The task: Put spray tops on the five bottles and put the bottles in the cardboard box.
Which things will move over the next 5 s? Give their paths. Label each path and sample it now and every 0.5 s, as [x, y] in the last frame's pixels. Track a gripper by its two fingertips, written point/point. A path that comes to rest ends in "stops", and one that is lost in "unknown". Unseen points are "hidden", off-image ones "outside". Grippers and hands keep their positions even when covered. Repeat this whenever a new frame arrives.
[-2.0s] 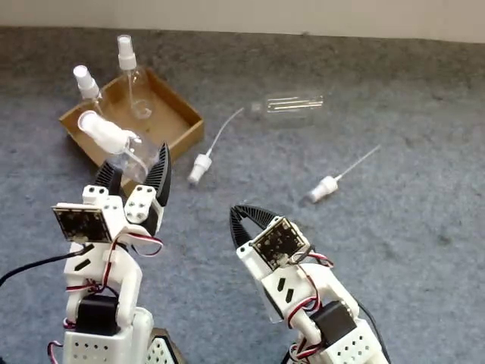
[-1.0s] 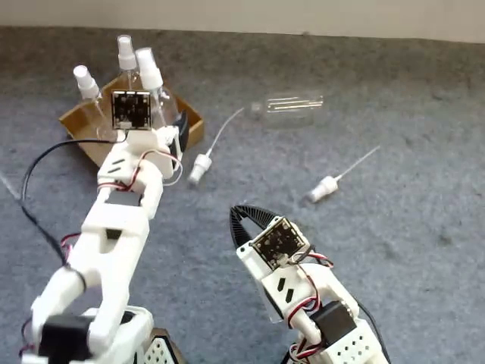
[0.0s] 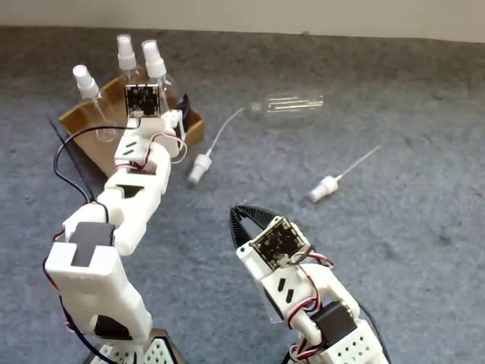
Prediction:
clear bottle with white spray top: [161, 87] [165, 93] [166, 94] [168, 96] [169, 98] [169, 101] [168, 105] [168, 106] stops
left gripper: [150, 96]/[186, 94] [153, 99]/[188, 98] [154, 100]/[189, 100] [155, 102]/[189, 102] [155, 105]/[191, 106] [155, 108]/[191, 110] [154, 113]/[190, 115] [154, 115]/[190, 116] stops

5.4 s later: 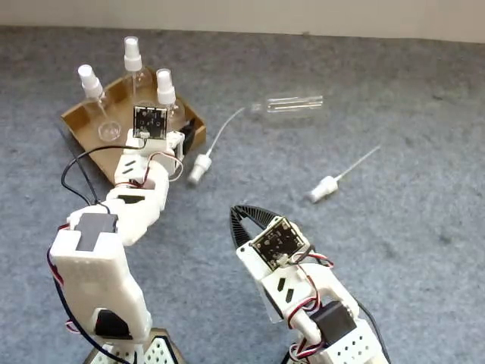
left gripper: [152, 115]/[195, 118] [155, 114]/[202, 123] [155, 115]/[202, 125] [151, 124]/[199, 137] [148, 128]/[196, 142] [142, 136]/[195, 150] [138, 162]/[199, 179] [139, 185]/[203, 204] [162, 202]/[219, 229] [213, 233]/[259, 253] [236, 251]/[282, 265]
right gripper: [231, 208]/[236, 206] [231, 208]/[236, 206] [231, 208]/[236, 206] [233, 206]/[238, 204] [234, 206]/[239, 203] [238, 204]/[243, 201] [264, 192]/[269, 190] [306, 177]/[311, 175] [324, 180]/[328, 179] [330, 178]/[334, 177] [353, 181]/[358, 181]

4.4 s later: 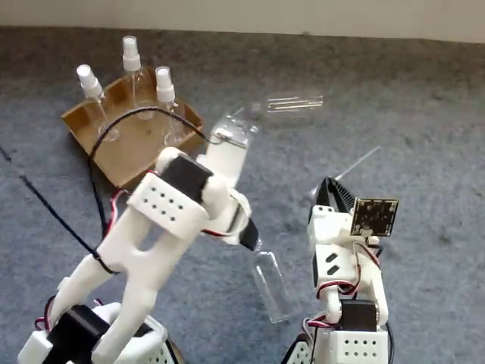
clear open bottle: [271, 281] [271, 281] [271, 282] [270, 283] [258, 286] [243, 289] [236, 290] [226, 288] [199, 242] [183, 215] [188, 208]
left gripper: [208, 229]/[255, 250] [232, 248]/[278, 263] [249, 263]/[295, 274] [244, 267]/[290, 276] [237, 273]/[280, 282] [229, 281]/[269, 291] [222, 283]/[257, 290] [214, 278]/[246, 285] [190, 232]/[219, 252] [175, 203]/[204, 226] [181, 194]/[210, 220]
right gripper: [325, 177]/[330, 177] [349, 180]/[353, 180] [368, 183]/[372, 183] stops

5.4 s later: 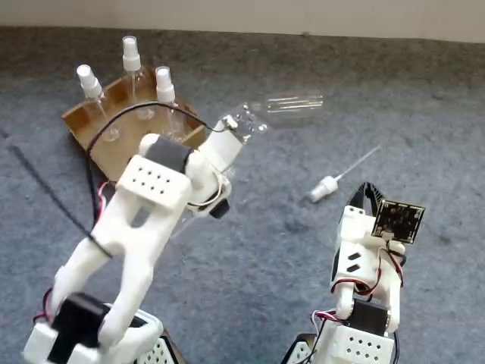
clear open bottle: [196, 205] [190, 205] [186, 204] [184, 202] [183, 199] [180, 195] [172, 184] [168, 179] stops
left gripper: [189, 190]/[219, 218] [183, 185]/[217, 209] [179, 178]/[219, 198] [176, 176]/[219, 193] [174, 177]/[219, 191] [169, 175]/[216, 186] [155, 164]/[202, 169] [149, 159]/[197, 162] stops
right gripper: [365, 182]/[369, 182] [361, 182]/[366, 182] [358, 182]/[362, 181] [351, 183]/[356, 183] [344, 186]/[349, 185] [335, 187]/[342, 187] [323, 185]/[339, 187] [312, 189]/[336, 196] [309, 191]/[334, 200] [313, 188]/[335, 196] [318, 183]/[338, 191]

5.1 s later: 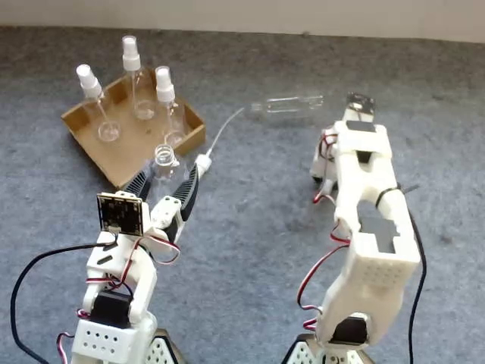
white spray top with tube: [338, 171] [358, 153] [337, 137] [316, 144] [294, 165] [272, 186] [267, 194] [263, 201] stops
right gripper: [319, 183]/[338, 190] [344, 176]/[364, 179] [336, 179]/[355, 169] [322, 191]/[340, 176] [310, 199]/[322, 184] [299, 205]/[305, 189] [295, 210]/[298, 192] [290, 215]/[291, 194] [289, 217]/[299, 199] [289, 222]/[308, 207] [293, 245]/[315, 235]

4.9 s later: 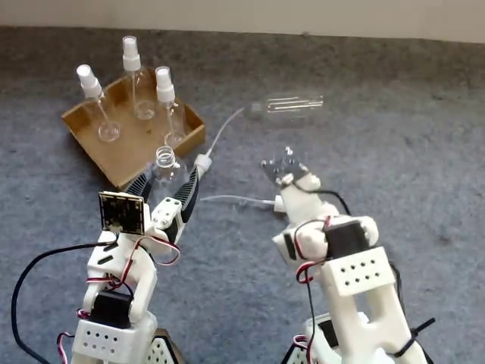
clear open bottle: [169, 181] [169, 181] [169, 181] [169, 181] [169, 181] [169, 181] [170, 182] [174, 185] [178, 188] stops
white spray top with tube: [262, 202] [262, 202] [262, 202] [262, 211] [275, 209] [287, 208] [297, 207] [303, 208] [309, 208] stops
left gripper: [151, 163]/[197, 166] [151, 163]/[197, 166] [151, 163]/[197, 166] [151, 163]/[197, 166] [151, 163]/[197, 166] [151, 163]/[197, 166] [153, 164]/[199, 168] [159, 165]/[204, 172] [165, 167]/[209, 177] [168, 168]/[212, 180] [168, 168]/[212, 180]
right gripper: [293, 246]/[315, 234] [288, 237]/[314, 236] [277, 209]/[302, 217] [289, 202]/[304, 218] [300, 193]/[315, 208] [311, 185]/[325, 199] [317, 179]/[331, 190] [314, 178]/[330, 184] [311, 176]/[329, 179] [308, 176]/[328, 176] [302, 178]/[329, 177]

